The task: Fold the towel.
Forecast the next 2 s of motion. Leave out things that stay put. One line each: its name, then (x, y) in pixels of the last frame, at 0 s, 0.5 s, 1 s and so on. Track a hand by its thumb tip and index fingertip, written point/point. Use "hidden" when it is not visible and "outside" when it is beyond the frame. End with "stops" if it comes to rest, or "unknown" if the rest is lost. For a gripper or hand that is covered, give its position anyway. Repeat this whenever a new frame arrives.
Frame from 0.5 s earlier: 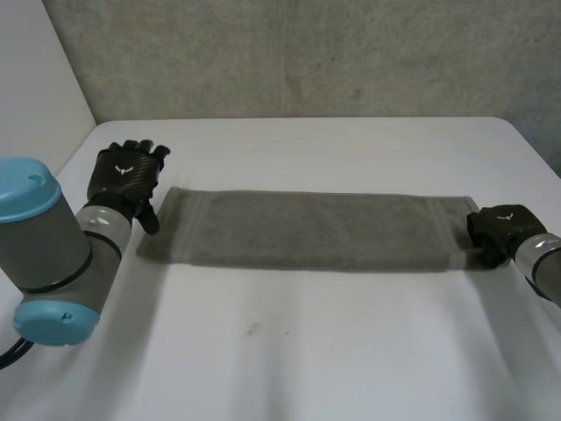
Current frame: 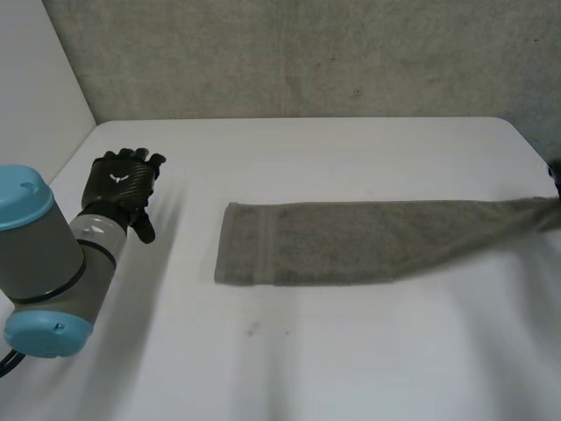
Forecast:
gray towel: (382, 239) (301, 239) (296, 242) (288, 242) (256, 246)
left black robot hand: (149, 239)/(162, 159) (140, 234)/(149, 147) (196, 228)/(212, 143) (202, 232)/(220, 146) (190, 215)/(195, 125)
right black robot hand: outside (231, 243)/(213, 222) (341, 253)/(313, 182) (353, 218)/(338, 182) (260, 262)/(234, 191)

